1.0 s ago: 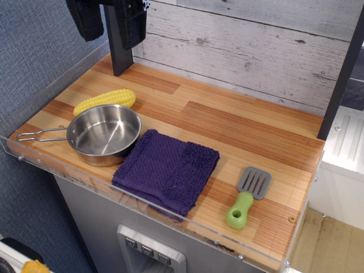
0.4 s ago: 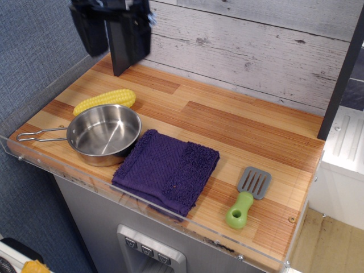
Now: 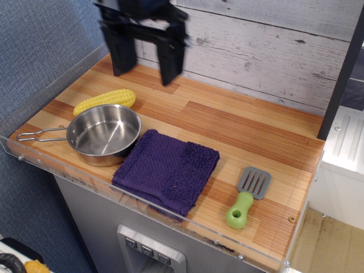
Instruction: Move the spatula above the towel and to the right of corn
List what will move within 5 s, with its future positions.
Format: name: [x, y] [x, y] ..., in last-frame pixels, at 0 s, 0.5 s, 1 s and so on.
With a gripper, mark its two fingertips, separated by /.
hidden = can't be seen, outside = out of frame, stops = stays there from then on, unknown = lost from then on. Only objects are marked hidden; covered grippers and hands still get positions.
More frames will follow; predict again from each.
gray spatula with green handle: [249, 197] [249, 197] [248, 197] [245, 198] [243, 198] [242, 171] [240, 105] [205, 65] [169, 57] [145, 76] [148, 93]
black robot gripper: [126, 71]/[170, 83] [172, 123]/[218, 143] [206, 166]/[247, 187] [218, 181]/[249, 197] [229, 196]/[251, 208] [233, 175]/[252, 186] [230, 110]/[250, 119] [199, 71]/[215, 78] [163, 63]/[178, 69] [140, 80]/[154, 86] [142, 98]/[155, 104]

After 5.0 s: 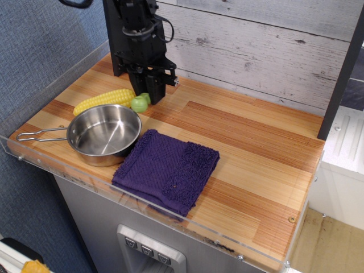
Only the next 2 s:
gray spatula with green handle: [148, 93] [155, 99] [160, 104] stops
black robot gripper: [142, 98]/[155, 104] [149, 101]/[163, 105] [148, 104]/[170, 110] [139, 78]/[171, 86] [132, 33]/[166, 41]

